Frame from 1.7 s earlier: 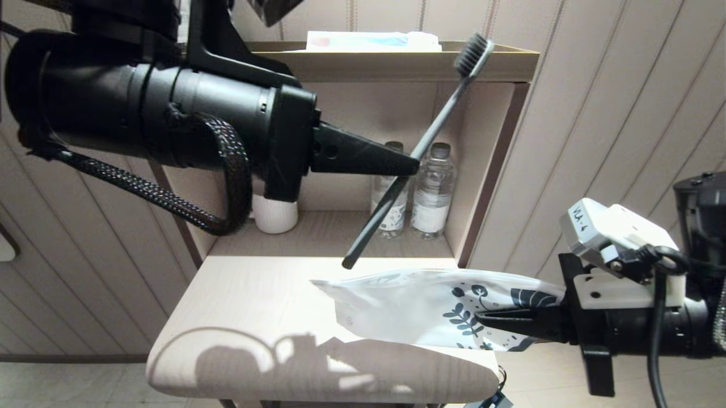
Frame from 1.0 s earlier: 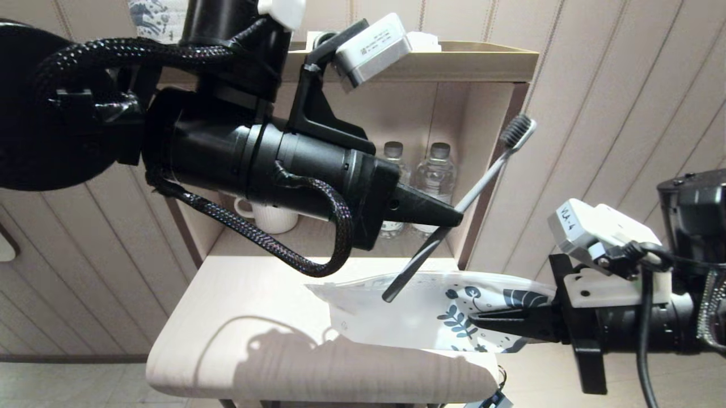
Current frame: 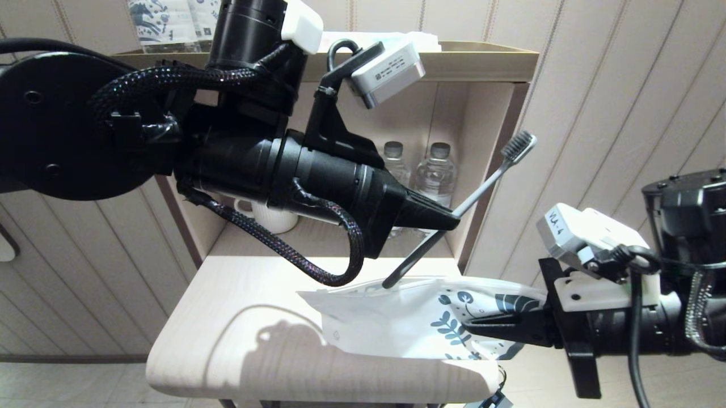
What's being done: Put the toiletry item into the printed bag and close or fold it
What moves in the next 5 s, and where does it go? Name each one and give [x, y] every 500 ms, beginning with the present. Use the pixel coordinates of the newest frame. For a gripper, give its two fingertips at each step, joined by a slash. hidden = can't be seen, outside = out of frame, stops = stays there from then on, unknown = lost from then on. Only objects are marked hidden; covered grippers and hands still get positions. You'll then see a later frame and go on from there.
gray toothbrush: [458, 212] [449, 226] [429, 245] [405, 263] [394, 270] [385, 276] [387, 268] [390, 258] [387, 261] [383, 265] [381, 266]
white bag with blue print: [424, 316] [419, 314] [417, 312] [416, 314] [416, 314] [416, 313] [410, 301] [403, 289] stops
robot's left gripper: [455, 218]/[457, 221] [449, 223]/[451, 225] [432, 255]/[434, 258] [406, 267]/[407, 269] [393, 272]/[394, 275] [385, 280]/[386, 283] [387, 277]/[388, 279] [388, 265]/[389, 268] [378, 262]/[379, 265] [377, 271]/[378, 273] [379, 274]/[380, 277]
robot's right gripper: [464, 326]/[464, 323] [455, 323]/[455, 320] [454, 319]/[454, 316] [453, 319]/[454, 316] [453, 317]/[453, 314] [453, 314]/[453, 311] [450, 305]/[450, 302] [432, 279]/[432, 276] [430, 280]/[431, 278] stops

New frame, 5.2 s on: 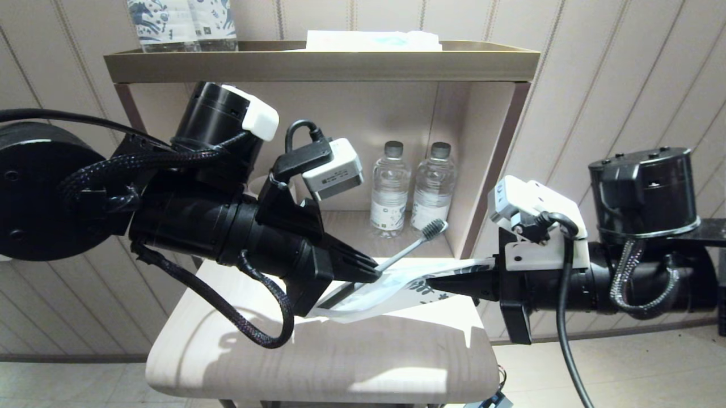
gray toothbrush: [381, 266] [375, 263] [378, 264] [376, 260] [376, 262] [376, 264] [374, 260] [374, 266] [378, 265] [381, 257] [384, 249]
white bag with blue print: [399, 289] [396, 285] [394, 283] [393, 281] [391, 279] [390, 278] [388, 272] [385, 272] [383, 272] [383, 268] [383, 264]
robot's left gripper: [379, 271]/[380, 274] [373, 268]/[375, 270] [376, 268]/[377, 271] [375, 265]/[376, 268] [374, 266]/[375, 269] [374, 267]/[376, 270] [374, 259]/[375, 262] [374, 268]/[375, 271] [374, 273]/[375, 276] [373, 274]/[374, 277] [380, 254]/[381, 256]
robot's right gripper: [429, 283]/[429, 280] [429, 276]/[429, 274] [425, 274]/[426, 272] [426, 273]/[427, 270] [424, 269]/[424, 267] [423, 270]/[424, 268] [426, 260]/[427, 258] [417, 263]/[418, 261] stops

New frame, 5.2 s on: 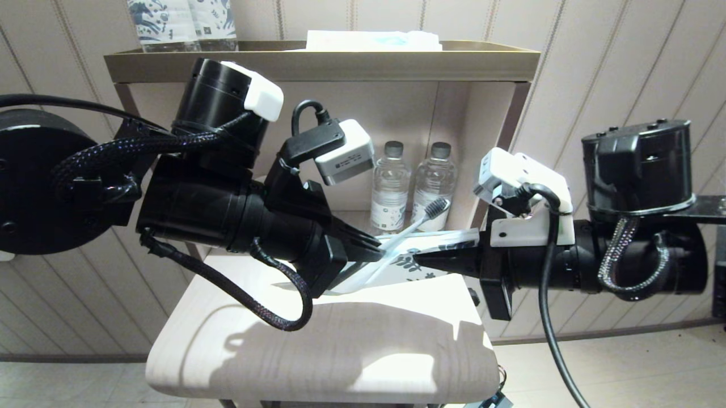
gray toothbrush: [386, 246] [378, 236] [370, 225] [367, 229] [367, 242] [368, 242] [369, 236] [368, 236] [361, 238] stops
white bag with blue print: [383, 262] [382, 254] [381, 246] [378, 243] [375, 244] [373, 240] [371, 234] [363, 234] [354, 238] [349, 240] [348, 240]
robot's left gripper: [382, 249]/[383, 252] [371, 230]/[373, 233] [364, 221]/[365, 223] [356, 212]/[371, 235] [338, 178]/[368, 220] [259, 155]/[293, 190] [217, 210]/[234, 244] [229, 202]/[237, 247] [254, 211]/[251, 273] [289, 225]/[284, 302] [288, 236]/[281, 318]
robot's right gripper: [415, 258]/[416, 256] [414, 249]/[415, 247] [413, 246]/[414, 244] [413, 245]/[414, 243] [414, 248]/[414, 246] [414, 248]/[415, 246] [414, 237]/[416, 235] [406, 242]/[407, 240] [399, 242]/[400, 240] [394, 246]/[395, 244] [394, 246]/[395, 245]

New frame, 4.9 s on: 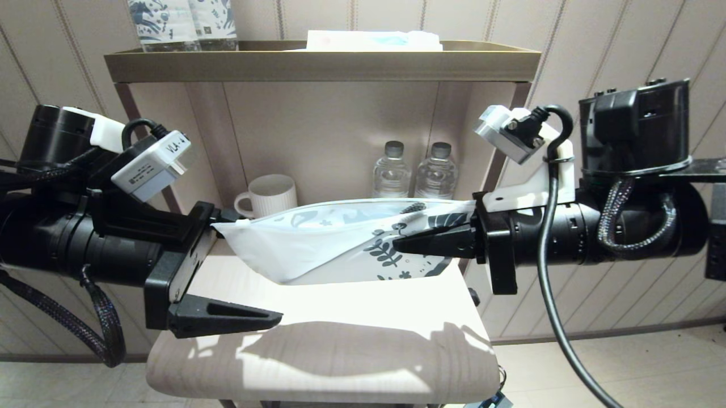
white bag with blue print: [348, 240] [348, 242] [349, 247] [350, 249] [350, 249] [351, 251] [351, 252] [351, 254] [351, 263] [351, 272] [361, 280]
robot's left gripper: [287, 238]/[281, 320] [291, 236]/[286, 302] [290, 265]/[289, 267] [289, 265]/[289, 267] [289, 264]/[289, 266] [288, 263]/[288, 265] [288, 262]/[288, 264] [288, 262]/[288, 264] [288, 265]/[287, 267] [292, 281]/[292, 283] [313, 275]/[313, 277]
robot's right gripper: [394, 246]/[395, 244] [395, 247]/[396, 246] [396, 247]/[396, 246] [396, 249]/[397, 247] [396, 250]/[397, 248] [395, 255]/[396, 253] [396, 258]/[397, 256] [397, 261]/[397, 260] [393, 282]/[403, 250] [414, 271]/[424, 215] [372, 281]/[389, 203]

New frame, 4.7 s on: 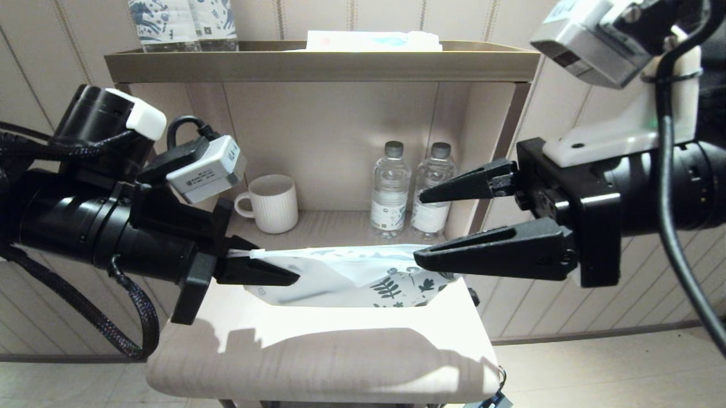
white bag with blue print: [351, 275] [366, 283] [380, 289] [378, 286] [378, 285] [378, 285] [378, 284] [374, 281] [368, 278] stops
robot's left gripper: [297, 276]/[297, 278] [321, 279]/[321, 281] [333, 279]/[333, 280] [327, 276]/[328, 278] stops
robot's right gripper: [412, 263]/[420, 199] [344, 282]/[365, 200] [306, 278]/[334, 199] [294, 277]/[324, 201] [287, 284]/[318, 208] [271, 279]/[307, 206] [275, 277]/[308, 210] [295, 238]/[296, 235] [298, 240]/[300, 236] [339, 252]/[341, 248] [425, 240]/[426, 237]

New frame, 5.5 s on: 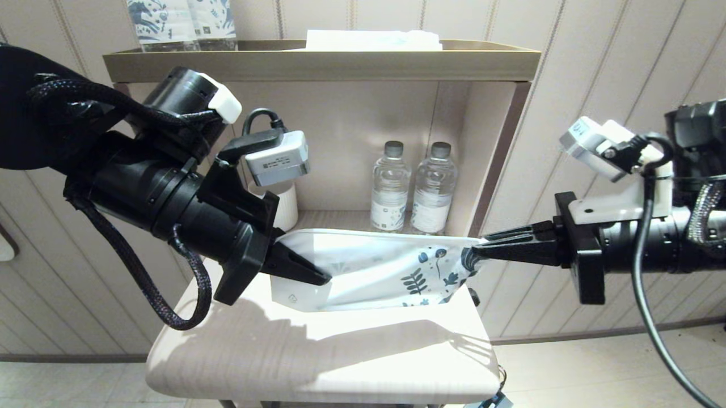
white bag with blue print: [370, 270] [372, 271] [372, 271] [368, 273] [362, 261] [347, 243] [347, 264] [353, 295] [354, 301] stops
robot's left gripper: [325, 275]/[325, 277] [325, 277]/[325, 278] [327, 277]/[327, 279] [326, 278]/[326, 279] [328, 260]/[328, 262] [321, 239]/[322, 240] [318, 241]/[324, 253] [303, 222]/[317, 250] [240, 300]/[241, 302] [48, 373]/[49, 374] outside
robot's right gripper: [478, 248]/[478, 245] [484, 250]/[484, 247] [480, 251]/[481, 247] [475, 261]/[480, 227] [493, 263]/[499, 215] [533, 278]/[533, 273] [538, 281]/[537, 278] [537, 288]/[537, 285] [569, 326]/[569, 323] outside outside

